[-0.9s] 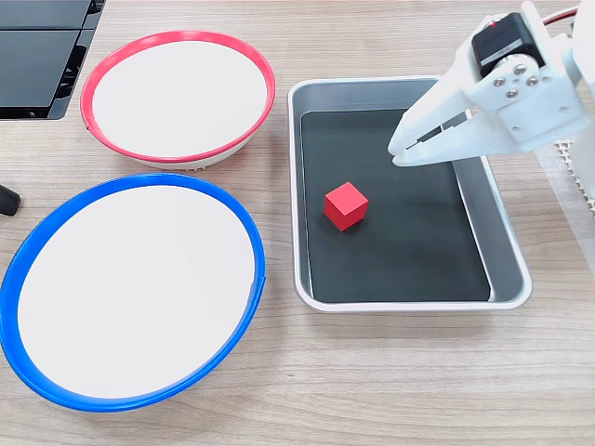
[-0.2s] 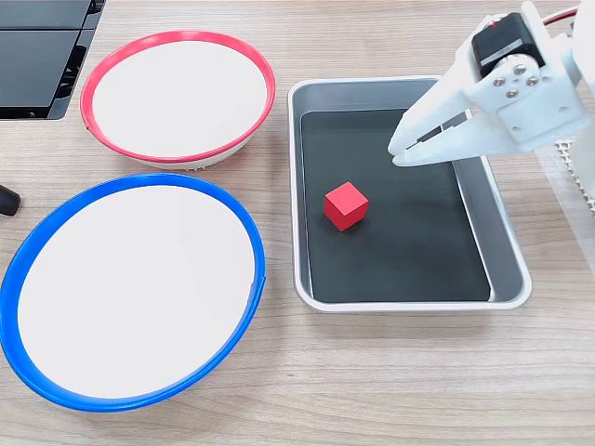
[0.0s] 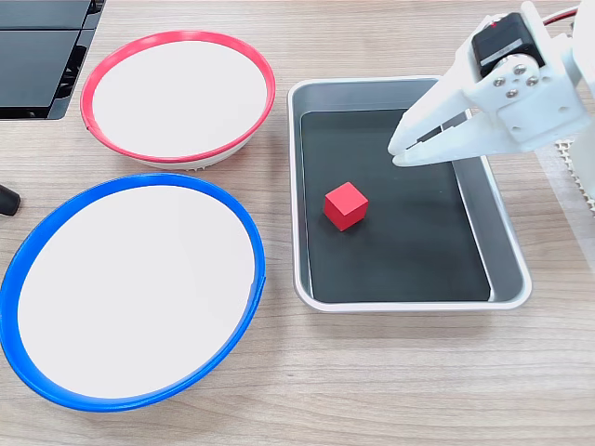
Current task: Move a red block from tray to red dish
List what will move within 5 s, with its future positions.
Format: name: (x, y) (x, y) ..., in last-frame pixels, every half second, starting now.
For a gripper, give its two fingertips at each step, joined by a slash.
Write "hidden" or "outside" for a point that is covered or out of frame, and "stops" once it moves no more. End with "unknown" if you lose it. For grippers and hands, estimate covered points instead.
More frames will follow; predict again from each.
red block: (346, 206) (346, 206) (346, 206) (346, 206) (346, 206) (353, 203) (365, 188) (282, 76) (200, 93) (178, 119) (180, 121)
white robot gripper: (390, 151)/(395, 163) (390, 151)/(395, 163) (388, 153)/(400, 158) (341, 177)/(371, 168) (333, 203)/(369, 183) (334, 212)/(370, 188) (343, 198)/(380, 174) (259, 80)/(304, 70) (180, 94)/(226, 82) (159, 102)/(209, 89) outside

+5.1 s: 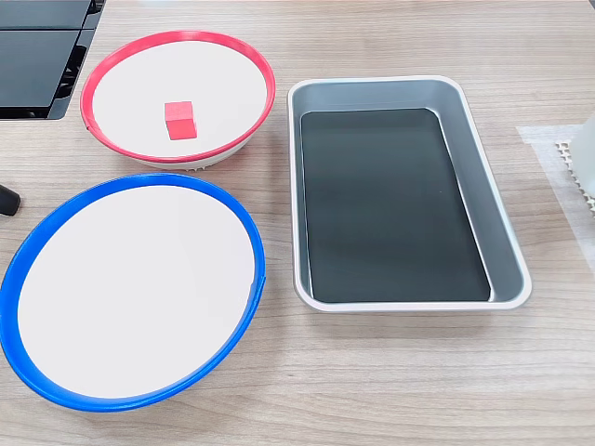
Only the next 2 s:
white robot gripper: outside (375, 141)/(380, 154) (381, 151)/(386, 164) (388, 161)/(392, 173) (391, 167)/(396, 178)

